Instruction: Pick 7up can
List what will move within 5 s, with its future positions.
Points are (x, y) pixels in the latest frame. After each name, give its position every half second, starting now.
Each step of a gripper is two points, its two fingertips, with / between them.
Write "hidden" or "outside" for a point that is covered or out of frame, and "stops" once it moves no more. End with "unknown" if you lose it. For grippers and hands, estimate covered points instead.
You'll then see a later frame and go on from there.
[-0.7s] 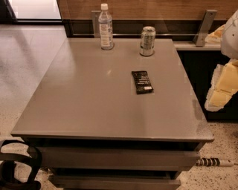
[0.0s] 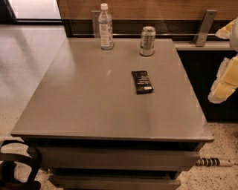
robot gripper with yellow fingers: (213, 99)/(217, 34) (213, 84)/(224, 43) (214, 69)/(231, 53) (207, 58)/(222, 45) (194, 49)/(207, 39) (179, 43)/(190, 35) (165, 39)/(175, 33) (157, 41)/(165, 35) (149, 43)/(156, 37) (142, 46)/(150, 37) (138, 47)/(146, 37)

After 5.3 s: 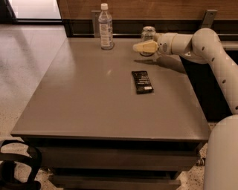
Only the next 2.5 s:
silver 7up can: (148, 41) (145, 42) (143, 42) (142, 42) (141, 40) (144, 29)
robot gripper with yellow fingers: (135, 47)/(143, 37) (136, 45)/(141, 38) (136, 44)/(139, 38) (135, 44)/(138, 38) (134, 42)/(137, 36) (137, 31)/(140, 25)

